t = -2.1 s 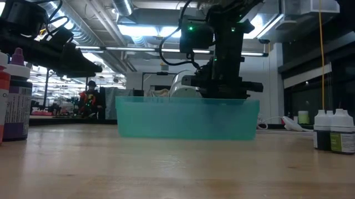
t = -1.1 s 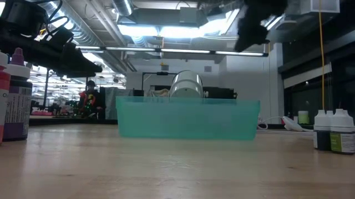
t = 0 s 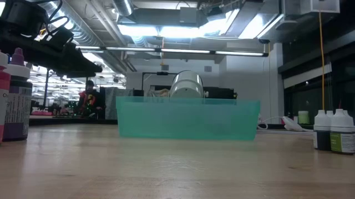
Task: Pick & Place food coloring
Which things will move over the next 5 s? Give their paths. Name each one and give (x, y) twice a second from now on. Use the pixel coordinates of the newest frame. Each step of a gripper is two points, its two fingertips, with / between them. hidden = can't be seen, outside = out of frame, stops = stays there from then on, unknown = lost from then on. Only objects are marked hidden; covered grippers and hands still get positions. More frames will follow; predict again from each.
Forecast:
purple-label food coloring bottle: hidden hidden hidden hidden hidden hidden hidden hidden (297, 26) (224, 65) (218, 97)
robot's right gripper: outside outside outside outside outside outside outside outside (264, 21)/(269, 24) (216, 66)/(222, 67) (214, 98)/(219, 98)

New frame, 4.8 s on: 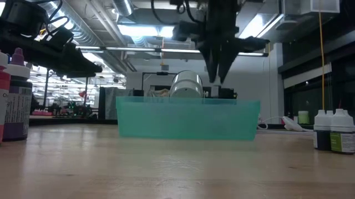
purple-label food coloring bottle: (216, 89) (220, 110) (222, 120) (221, 123) (221, 123) hidden hidden hidden hidden hidden hidden
robot's right gripper: (213, 87)/(219, 88) (216, 111)/(222, 111) (218, 121)/(224, 121) (213, 120)/(223, 121) (212, 115)/(224, 116) (212, 85)/(223, 89) (249, 55)/(264, 65) (328, 31)/(336, 48) outside outside outside

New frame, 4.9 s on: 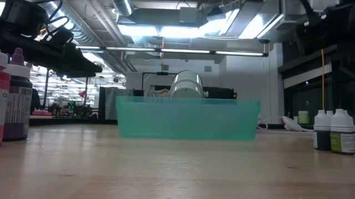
dark food coloring bottle with white cap: hidden hidden hidden hidden hidden hidden hidden (222, 60) (216, 87) (221, 114) (226, 123)
robot's right gripper: outside outside outside outside outside outside outside (236, 41)/(239, 43) (207, 86)/(212, 87) (214, 111)/(219, 111) (219, 125)/(224, 125)

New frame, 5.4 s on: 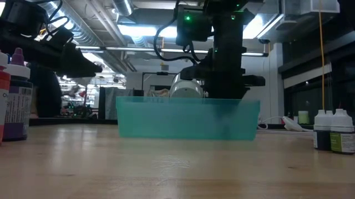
robot's right gripper: (218, 125)/(225, 125) (221, 124)/(229, 123) (214, 119)/(229, 119) (217, 79)/(235, 86) (305, 43)/(287, 57) outside/(323, 79) outside/(314, 109) outside/(322, 134) outside/(325, 135) (351, 138)/(329, 135) (346, 137)/(333, 136)

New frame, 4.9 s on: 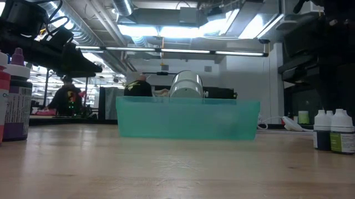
white-capped food coloring bottle: (346, 129) (346, 129) (346, 129) (344, 121) (342, 82) (262, 62) (225, 97) (220, 117) (222, 122) stops
robot's right gripper: (346, 137)/(333, 136) (347, 137)/(334, 136) outside/(332, 136) (352, 136)/(343, 135) (345, 83)/(337, 84) (260, 63)/(256, 64) (219, 94)/(217, 94) (213, 117)/(211, 116) (216, 123)/(213, 122) (215, 106)/(212, 105) (253, 57)/(244, 66)

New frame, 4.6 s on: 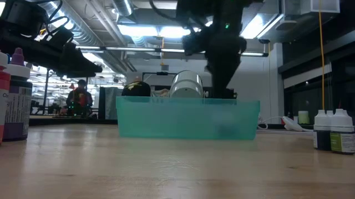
green-label food coloring bottle: (342, 132) (342, 132) (342, 132) (342, 132) (342, 132) (339, 132) (337, 132) (318, 128) (273, 117) (228, 107) (201, 101)
robot's right gripper: (218, 100)/(217, 100) (268, 44)/(250, 55) (352, 30)/(282, 36) outside/(311, 112) outside/(301, 132) outside/(298, 138) (346, 149)/(317, 143) (333, 124)/(313, 121) (255, 55)/(247, 57) (200, 76)/(201, 77) (199, 112)/(201, 112)

